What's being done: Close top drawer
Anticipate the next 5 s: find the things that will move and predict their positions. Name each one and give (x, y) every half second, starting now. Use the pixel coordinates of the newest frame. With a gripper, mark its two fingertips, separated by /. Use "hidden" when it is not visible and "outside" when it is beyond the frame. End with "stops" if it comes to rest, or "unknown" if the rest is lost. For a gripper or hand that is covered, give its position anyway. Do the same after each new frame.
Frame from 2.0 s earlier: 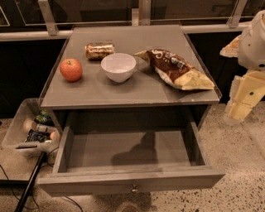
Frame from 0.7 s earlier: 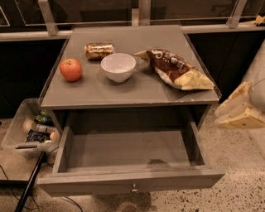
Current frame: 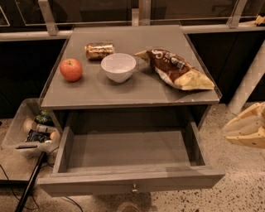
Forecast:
robot gripper with yellow fingers: (223, 129)/(226, 137) (221, 137)/(223, 145) (211, 153)/(212, 160) (197, 171)/(198, 177) (181, 185)/(182, 190) (179, 184)/(179, 189) (178, 184)/(178, 189) (172, 184)/(172, 189) (166, 184)/(166, 188) (165, 183)/(164, 188) (164, 183)/(163, 188)

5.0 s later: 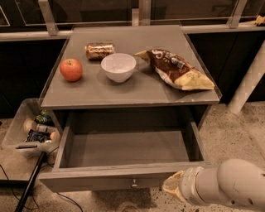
gray top drawer: (131, 149) (131, 147) (131, 141) (131, 133) (131, 130) (131, 128) stops
robot gripper with yellow fingers: (164, 183)/(163, 188) (165, 178)/(161, 193) (168, 164)/(158, 209) (156, 155)/(149, 181) (152, 148)/(145, 170) (150, 143)/(144, 167) (149, 138)/(142, 165) (149, 138)/(144, 172) (148, 134)/(140, 162) (147, 129)/(137, 151) (148, 128)/(138, 147)

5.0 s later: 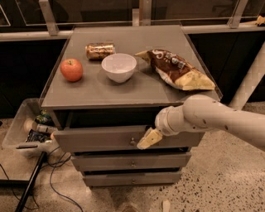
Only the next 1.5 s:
robot gripper with yellow fingers: (148, 128)/(138, 147) (167, 135)/(154, 162) (195, 152)/(181, 173) (217, 166)/(203, 180)

